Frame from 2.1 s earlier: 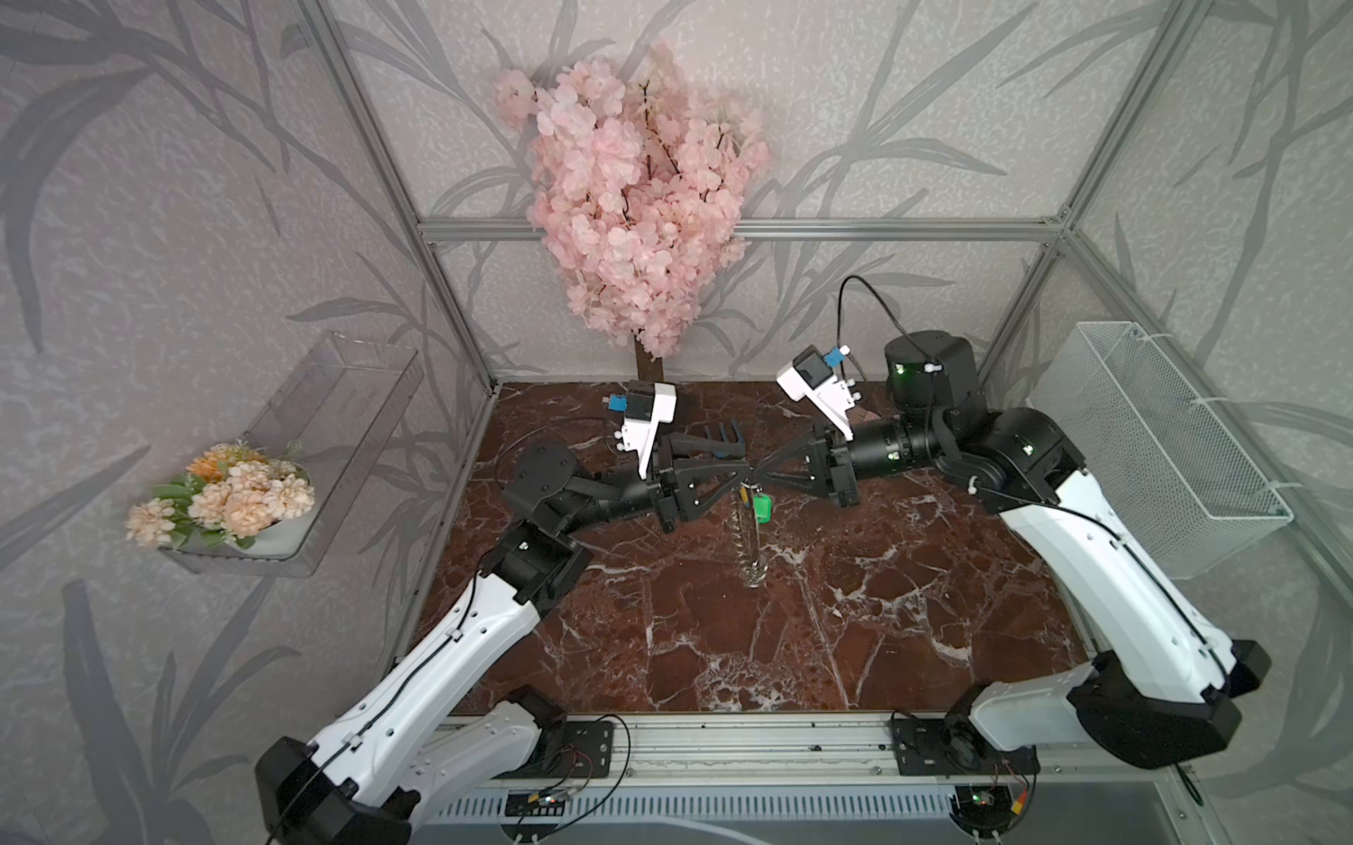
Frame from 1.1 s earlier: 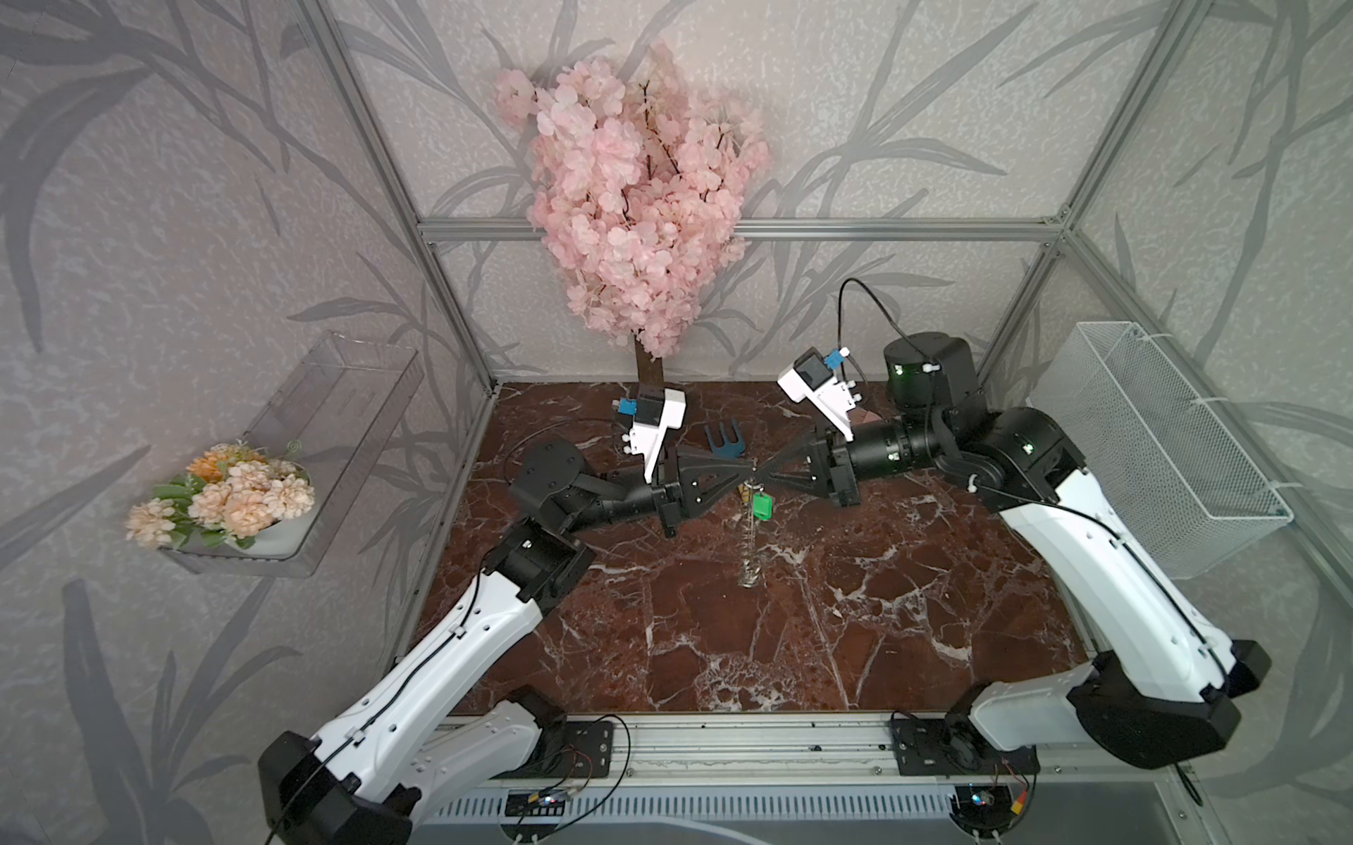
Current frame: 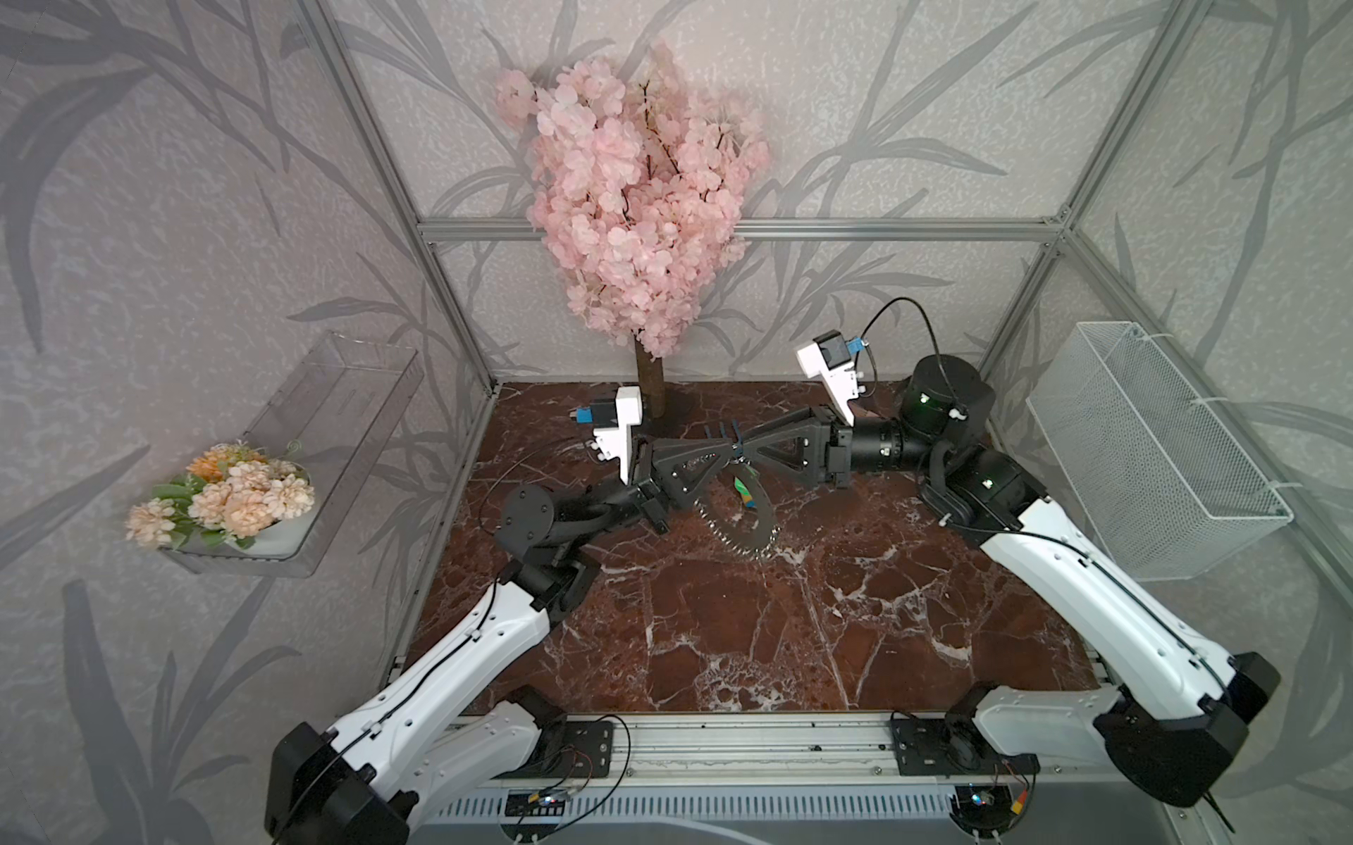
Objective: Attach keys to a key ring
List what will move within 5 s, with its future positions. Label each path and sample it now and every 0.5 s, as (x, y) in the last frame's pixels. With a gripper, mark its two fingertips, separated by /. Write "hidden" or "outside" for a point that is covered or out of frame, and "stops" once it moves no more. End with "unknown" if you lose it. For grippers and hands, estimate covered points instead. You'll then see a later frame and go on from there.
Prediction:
metal disc with key rings: (736, 507) (733, 545) (712, 623) (715, 649) (715, 649) (715, 649) (715, 649) (714, 649) (705, 646) (698, 597) (714, 540)
key with green tag: (742, 488) (735, 529) (733, 634) (744, 684) (744, 684) (744, 684) (744, 684) (743, 684) (738, 674) (731, 624) (730, 564)
left gripper: (736, 442)/(736, 450) (735, 441)/(735, 449) (732, 439)/(732, 447) (720, 452)/(725, 460) (699, 483)/(714, 491) (693, 480)/(708, 486) (691, 480)/(706, 486) (691, 480)/(706, 486) (687, 474)/(705, 482) (680, 461)/(708, 471) (677, 457)/(711, 469)
right gripper: (740, 439)/(742, 448) (739, 442)/(740, 451) (743, 451)/(744, 461) (744, 510)/(747, 519) (731, 626)/(741, 636) (731, 655)/(744, 668) (731, 657)/(744, 670) (729, 660)/(739, 670) (726, 651)/(733, 658) (724, 596)/(730, 602) (732, 528)/(737, 536)

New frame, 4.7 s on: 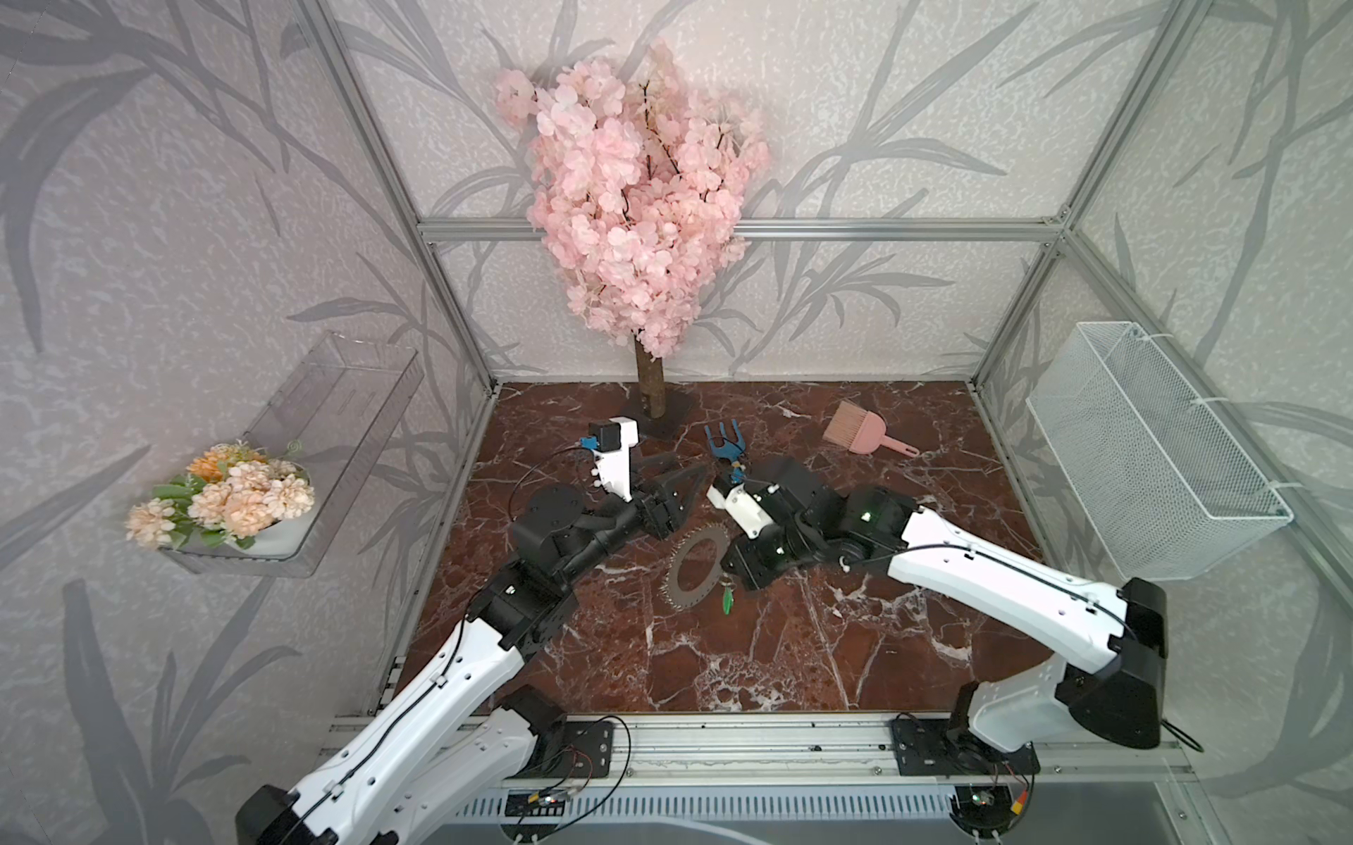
metal disc with key rings: (698, 566) (725, 523) (744, 493) (748, 483) stops
key with green tag: (727, 596) (732, 543) (739, 507) (746, 495) (751, 490) (751, 492) (755, 491) (763, 486) stops
left gripper: (676, 454)/(710, 465) (678, 458)/(712, 473) (683, 461)/(716, 480) (693, 463)/(724, 488) (709, 467)/(735, 494) (725, 472)/(745, 496) (729, 474)/(744, 492) (735, 474)/(743, 484) stops
right gripper: (723, 564)/(729, 570) (738, 505)/(741, 512) (748, 465)/(750, 473) (752, 454)/(754, 461) (756, 449)/(759, 455) (760, 449)/(762, 455) (763, 438)/(765, 446) (764, 445)/(766, 457) (766, 459)/(768, 472) stops

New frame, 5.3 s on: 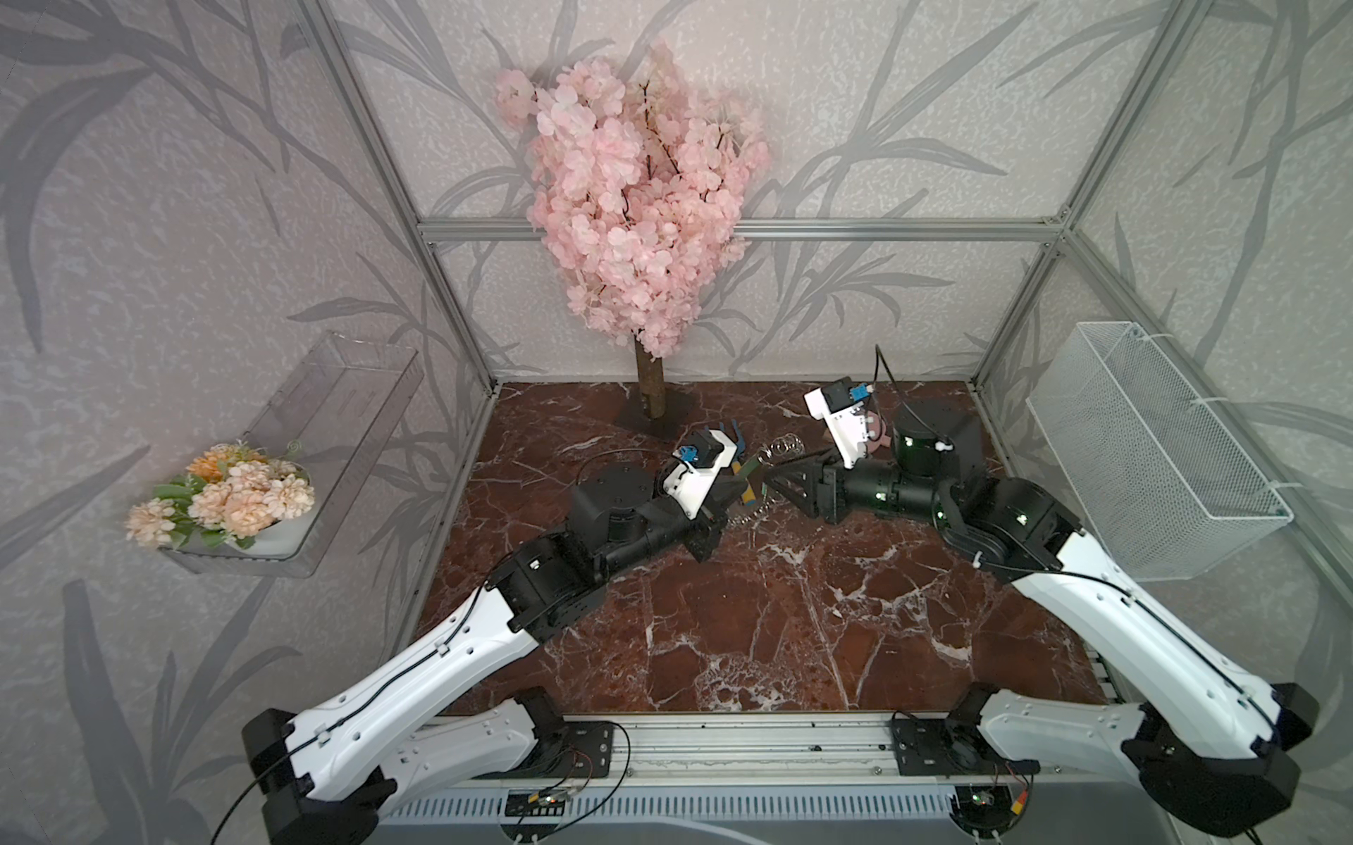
key with green tag: (761, 477) (758, 474) (754, 471) (748, 461) (742, 448) (747, 457) (757, 474) (748, 470) (746, 467) stops
left gripper: (738, 471)/(744, 480) (736, 469)/(742, 477) (736, 468)/(742, 476) (731, 460)/(737, 468) (725, 450)/(729, 456) (726, 454)/(731, 460) (731, 469)/(736, 475) (731, 469)/(735, 475) (730, 469)/(734, 476) (729, 468)/(734, 476) (723, 459)/(727, 466)
right gripper: (763, 471)/(765, 482) (760, 470)/(762, 480) (750, 474)/(752, 483) (753, 476)/(755, 483) (767, 473)/(769, 479) (762, 462)/(764, 471) (747, 449)/(749, 459) (742, 443)/(745, 451) (745, 441)/(747, 449) (748, 447)/(750, 456) (747, 455)/(749, 465)

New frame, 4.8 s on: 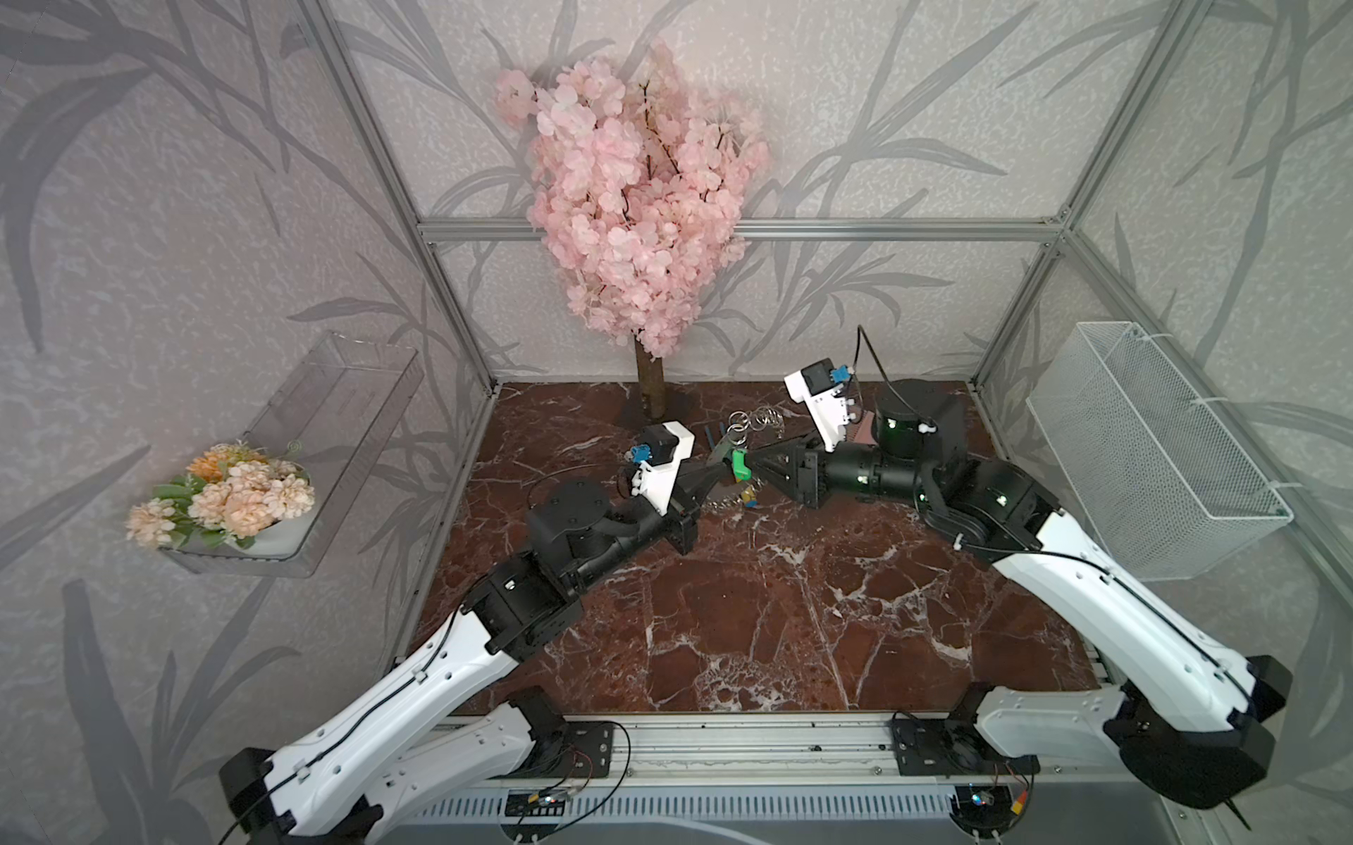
metal disc with key rings: (742, 461) (744, 463) (746, 467) (754, 467) (751, 462) (752, 467) (763, 474) (767, 496) (760, 517) (757, 513) (765, 507)
key with green tag: (740, 461) (740, 465) (751, 473) (748, 466) (746, 460) (754, 457) (762, 449) (768, 458) (767, 477) (768, 472) (773, 455)
left gripper: (723, 458)/(727, 465) (723, 461)/(727, 467) (729, 471)/(734, 477) (729, 470)/(733, 476) (725, 465)/(730, 472) (727, 466)/(731, 474) (722, 467)/(733, 480) (691, 443)/(722, 475) (692, 437)/(727, 477) (715, 453)/(740, 492) (727, 451)/(748, 485)
right gripper: (746, 452)/(748, 463) (748, 458)/(751, 469) (751, 452)/(753, 465) (742, 462)/(744, 472) (752, 460)/(755, 468) (762, 456)/(764, 464) (769, 447)/(771, 455) (774, 455)/(776, 463) (775, 472)/(777, 480) (777, 464)/(779, 472) (781, 447)/(783, 455)

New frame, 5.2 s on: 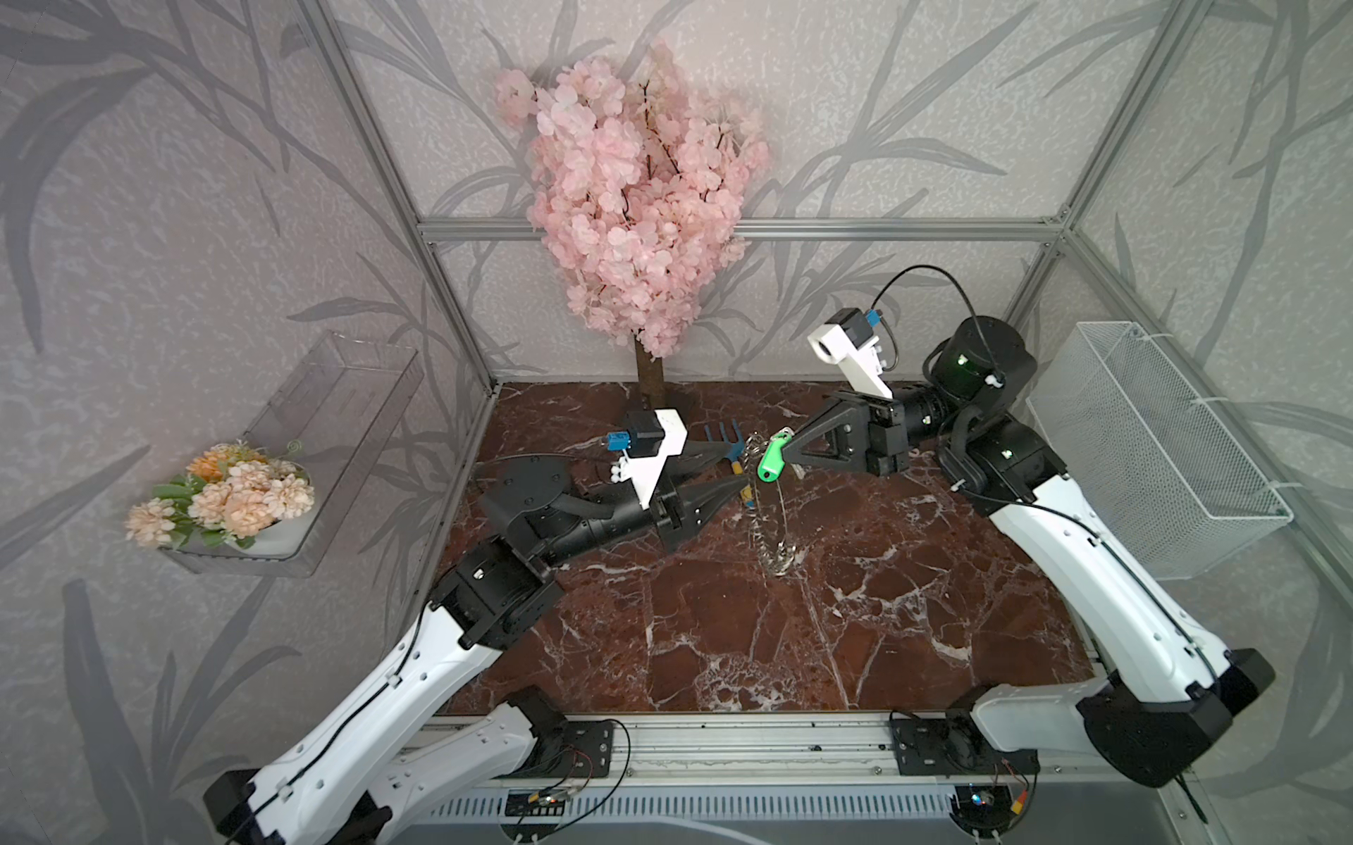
key with green tag: (774, 454) (776, 459) (778, 461) (778, 461) (776, 465) (777, 463) (778, 461) (780, 459) (773, 450) (760, 453) (747, 459)
left gripper: (734, 446)/(753, 475) (734, 435)/(748, 460) (744, 435)/(759, 467) (756, 443)/(762, 470) (759, 448)/(763, 458) (756, 445)/(760, 455) (753, 445)/(758, 454) (751, 444)/(756, 453) (750, 439)/(754, 447) (747, 442)/(751, 450) (751, 462)/(755, 470)

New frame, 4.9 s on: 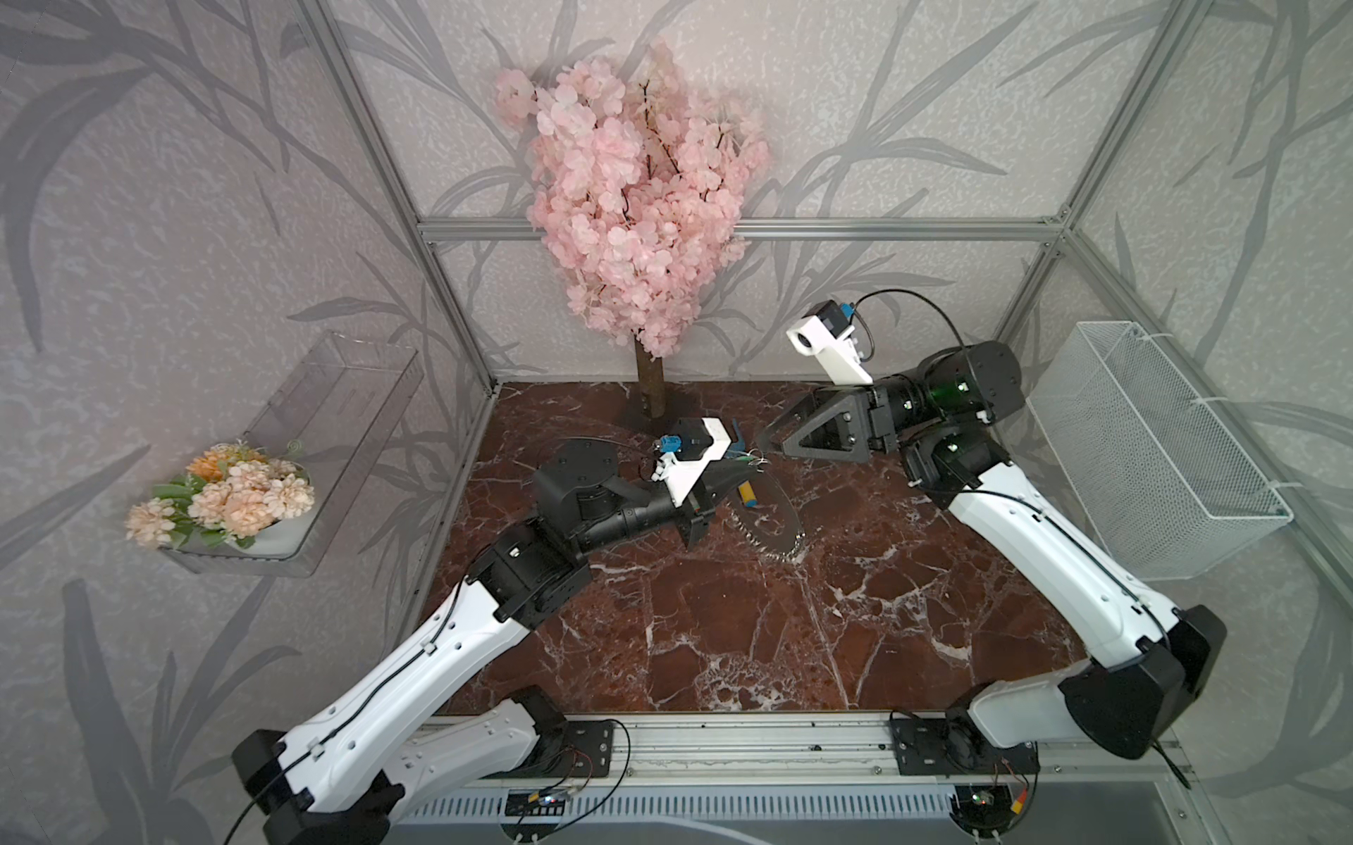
metal disc with key rings: (765, 507) (772, 514) (779, 528) (778, 530) (763, 537) (767, 532) (764, 534) (761, 531) (758, 521) stops
key with green tag: (746, 458) (748, 462) (754, 470) (753, 469) (742, 456) (751, 490) (754, 488) (757, 479) stops
left gripper: (751, 461)/(755, 469) (754, 466)/(758, 472) (760, 474)/(763, 482) (761, 475)/(763, 484) (742, 467)/(763, 494) (719, 452)/(744, 503) (740, 449)/(764, 505) (750, 466)/(766, 498) (755, 473)/(760, 487) stops
right gripper: (767, 433)/(782, 448) (794, 419)/(800, 437) (772, 461)/(774, 473) (765, 477)/(767, 486) (761, 484)/(763, 490) (774, 484)/(776, 490) (772, 484)/(774, 490) (773, 478)/(776, 485) (775, 472)/(777, 479) stops

